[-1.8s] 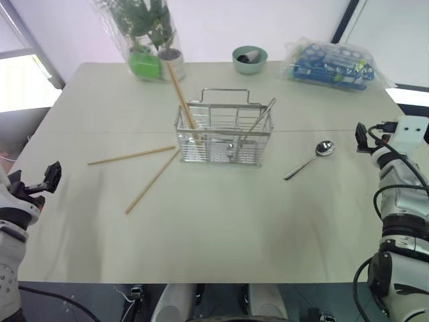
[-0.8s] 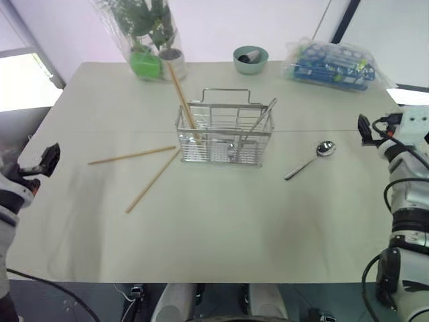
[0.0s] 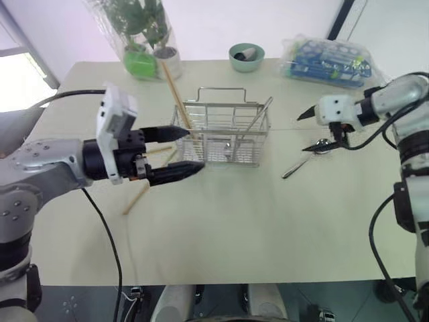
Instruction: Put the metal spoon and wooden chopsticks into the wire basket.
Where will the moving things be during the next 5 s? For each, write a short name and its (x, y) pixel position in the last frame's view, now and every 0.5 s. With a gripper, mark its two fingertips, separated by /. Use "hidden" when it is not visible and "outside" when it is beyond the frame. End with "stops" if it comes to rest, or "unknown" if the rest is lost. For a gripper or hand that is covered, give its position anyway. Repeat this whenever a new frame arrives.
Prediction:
metal spoon: (307, 159) (304, 158) (303, 160) (294, 170) (264, 147) (240, 102) (239, 100) (245, 119) (249, 127) (253, 127) (254, 128)
left gripper: (190, 132)/(205, 165) (201, 142)/(214, 178) (199, 138)/(213, 174) (195, 129)/(210, 165) (186, 110)/(203, 143) (183, 97)/(201, 130) (183, 92)/(201, 124) (161, 98)/(181, 125) (134, 134)/(155, 155) (147, 148)/(167, 163) (162, 152)/(179, 168)
right gripper: (302, 150)/(297, 119) (310, 156)/(302, 129) (306, 161)/(302, 151) (292, 172)/(290, 169) (256, 151)/(256, 147) (231, 106)/(232, 102) (228, 86)/(233, 77) (264, 60)/(268, 47) (281, 108)/(282, 92) (271, 149)/(274, 132) (271, 158)/(275, 140)

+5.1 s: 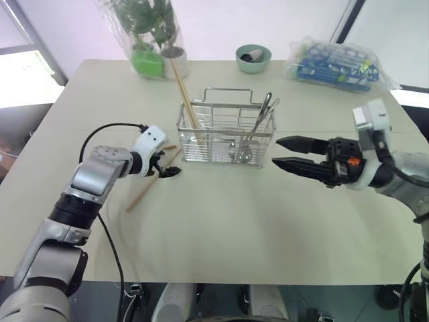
wooden chopstick: (153, 180) (158, 183) (160, 183) (160, 184) (159, 172) (158, 160) (162, 141) (156, 76) (168, 42) (201, 66) (203, 93)
left gripper: (164, 153)/(181, 170) (168, 160)/(170, 162) (150, 143)/(153, 145) (168, 153)/(182, 164) (166, 145)/(177, 152) (165, 137)/(171, 141) (168, 120)/(171, 122) (149, 45)/(152, 46) (157, 0)/(161, 0) (195, 28)/(204, 30) (161, 33)/(190, 41)
right gripper: (271, 160)/(276, 142) (274, 159)/(278, 140) (273, 156)/(278, 137) (271, 151)/(276, 132) (272, 146)/(278, 127) (273, 140)/(280, 123) (274, 135)/(281, 118) (274, 135)/(281, 118) (274, 135)/(282, 117) (281, 132)/(289, 116) (282, 132)/(289, 117)

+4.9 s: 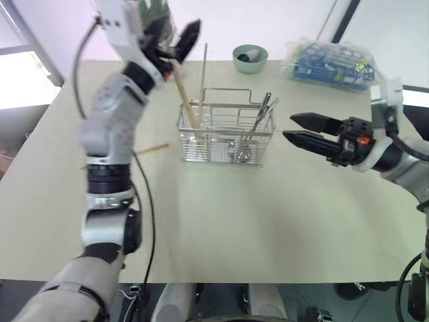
wooden chopstick: (125, 156) (129, 155) (128, 155) (129, 161) (123, 120) (138, 90) (160, 65) (182, 40) (192, 43) (199, 78) (194, 95)
left gripper: (168, 15)/(200, 19) (135, 105)/(149, 126) (148, 138)/(157, 161) (156, 148)/(159, 155) (134, 94)/(136, 97) (143, 57)/(146, 59) (161, 29)/(165, 29) (180, 0)/(184, 0) (192, 6)/(196, 6) (189, 17)/(210, 21) (164, 19)/(196, 36)
right gripper: (282, 132)/(290, 117) (281, 131)/(287, 116) (286, 131)/(294, 115) (291, 134)/(299, 119) (287, 135)/(295, 119) (286, 135)/(294, 120) (286, 136)/(295, 121) (286, 136)/(295, 121) (286, 135)/(295, 121) (286, 132)/(295, 118) (288, 131)/(298, 117)

